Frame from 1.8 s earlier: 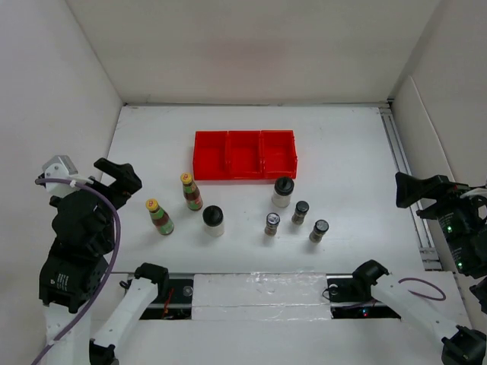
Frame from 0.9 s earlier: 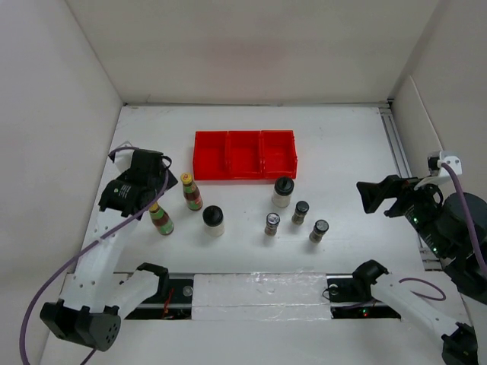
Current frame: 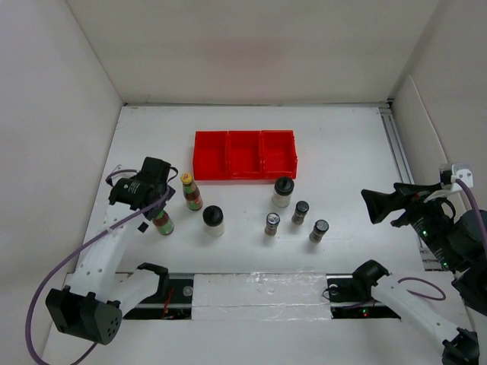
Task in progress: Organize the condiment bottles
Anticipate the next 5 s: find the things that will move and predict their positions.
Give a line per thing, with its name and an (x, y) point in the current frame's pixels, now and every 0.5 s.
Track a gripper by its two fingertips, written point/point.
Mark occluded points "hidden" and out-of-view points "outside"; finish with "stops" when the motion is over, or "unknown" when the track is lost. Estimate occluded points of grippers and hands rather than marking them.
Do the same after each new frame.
yellow-capped sauce bottle: (161, 218) (159, 220) (153, 182) (161, 146) (186, 133) (207, 135) (212, 137) stops
robot's left gripper: (145, 220)/(162, 198) (152, 215)/(156, 209) (138, 178)/(144, 173) (153, 134)/(159, 130) (184, 119)/(190, 117) (208, 121)/(215, 119) (209, 126)/(215, 124) (205, 129)/(218, 126) (187, 111)/(214, 101) (170, 174)/(198, 166) (178, 189)/(202, 183)
robot's right gripper: (364, 185)/(394, 180) (364, 187)/(394, 180) (361, 184)/(391, 178) (354, 182)/(384, 175) (351, 179)/(381, 173) (349, 178)/(379, 172) (349, 178)/(379, 172) (347, 180)/(376, 173) (347, 180)/(376, 173) (344, 181)/(373, 174) (337, 182)/(365, 174)

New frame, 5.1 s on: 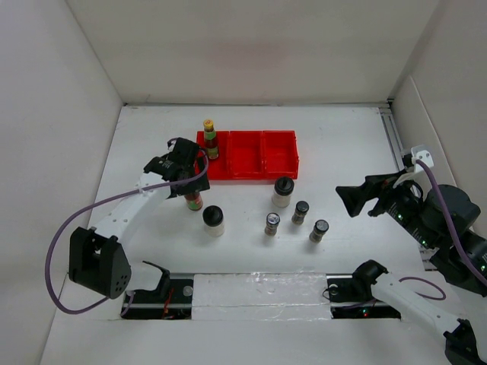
yellow-capped sauce bottle: (192, 192) (190, 193) (194, 159) (207, 153) (208, 150) (207, 154) stops
white jar with black lid: (282, 192) (282, 192) (282, 192) (282, 192) (282, 192) (282, 192) (282, 192) (282, 192) (282, 191) (279, 190) (265, 167)
robot's left gripper: (178, 193)/(201, 188) (186, 191)/(194, 189) (189, 156)/(197, 155) (205, 145)/(213, 144) (204, 145)/(211, 144) (202, 156)/(213, 154) (191, 147)/(217, 139) (164, 169)/(192, 160) (171, 178)/(198, 170) stops
robot's right gripper: (337, 182)/(365, 173) (337, 182)/(365, 174) (339, 181)/(367, 173) (340, 179)/(369, 172) (339, 180)/(368, 173) (337, 180)/(365, 172) (310, 181)/(337, 175) (285, 182)/(310, 177) (275, 190)/(296, 187) (272, 190)/(290, 186) (263, 170)/(282, 166)

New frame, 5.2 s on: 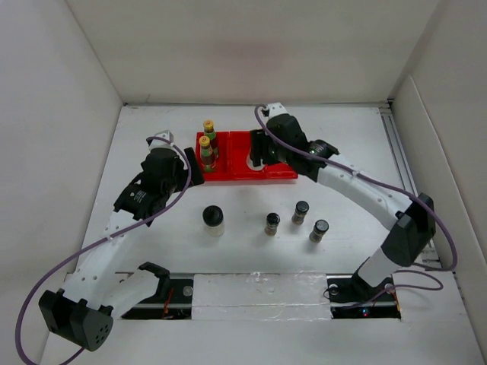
white jar with black lid: (256, 154) (244, 148) (248, 144) (247, 144) (247, 144) hidden (247, 144) (247, 144) (247, 144) hidden hidden
white jar with black lid: (214, 221) (214, 221) (214, 221) (214, 221) (214, 221) (214, 221) (214, 221) (217, 218) (224, 197) (248, 148) (244, 154)
robot's left gripper: (173, 178)/(200, 171) (172, 178)/(199, 171) (173, 179)/(200, 171) (174, 179)/(201, 172) (179, 178)/(205, 172) (142, 181)/(167, 165) (139, 182)/(164, 165) (143, 181)/(168, 165) stops
robot's right gripper: (252, 154)/(271, 149) (238, 153)/(255, 148) (243, 142)/(260, 138) (237, 141)/(257, 136) (243, 129)/(268, 123) (199, 195)/(222, 178) (201, 219)/(222, 203) (208, 223)/(224, 211) (215, 193)/(232, 183) (241, 143)/(259, 138) (236, 151)/(254, 146)

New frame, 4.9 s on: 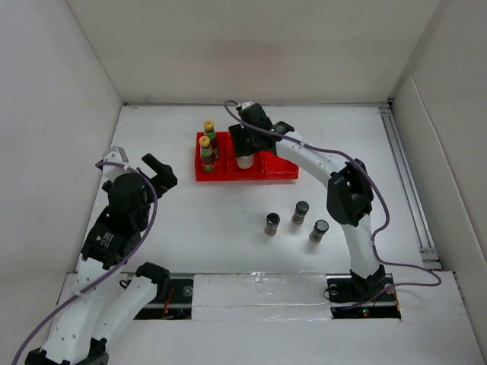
small black-capped spice shaker: (300, 212) (300, 212) (300, 212) (300, 212) (300, 212) (300, 212) (297, 191) (293, 152) (291, 145) (288, 137) (287, 139)
robot's left gripper: (144, 181)/(169, 166) (145, 180)/(170, 165) (146, 180)/(171, 165) (150, 180)/(175, 165) stops
robot's right gripper: (237, 150)/(254, 145) (233, 154)/(251, 149) (230, 150)/(254, 143) (259, 153)/(286, 148) (289, 193)/(314, 190) (293, 209)/(312, 206) (296, 208)/(308, 206) (291, 147)/(304, 146) (280, 135)/(291, 132) (286, 132)/(297, 130) (284, 135)/(295, 133)

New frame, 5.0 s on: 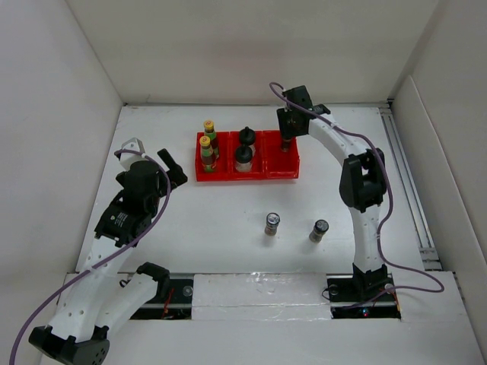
small black-capped spice shaker: (272, 224) (272, 224) (272, 224) (272, 224) (272, 224) (271, 221) (274, 154) (275, 145) stops
robot's right gripper: (284, 135)/(295, 133) (282, 136)/(298, 133) (281, 136)/(300, 131) (260, 213)/(276, 202) (262, 225)/(276, 216) (267, 223)/(277, 216) (272, 150)/(284, 147) (273, 142)/(283, 139) (269, 141)/(280, 138) stops

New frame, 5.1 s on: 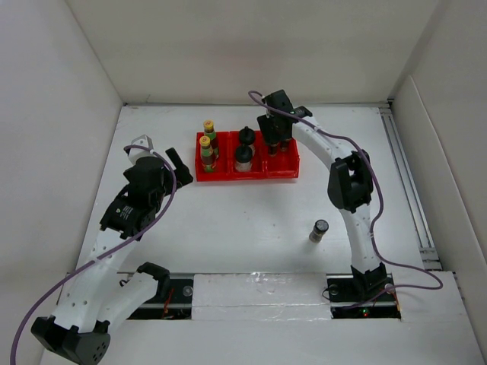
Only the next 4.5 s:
small black-capped spice shaker: (319, 230) (319, 230) (319, 230) (319, 230) (318, 233) (317, 238) (316, 238) (313, 237) (294, 202) (287, 159)
robot's right gripper: (267, 141)/(281, 137) (264, 132)/(279, 127) (292, 156)/(309, 153) (306, 200)/(324, 199) (305, 214)/(323, 216) (307, 226)/(327, 228) (307, 233)/(327, 235) (308, 238)/(321, 239) (283, 203)/(296, 204) (283, 152)/(295, 152)

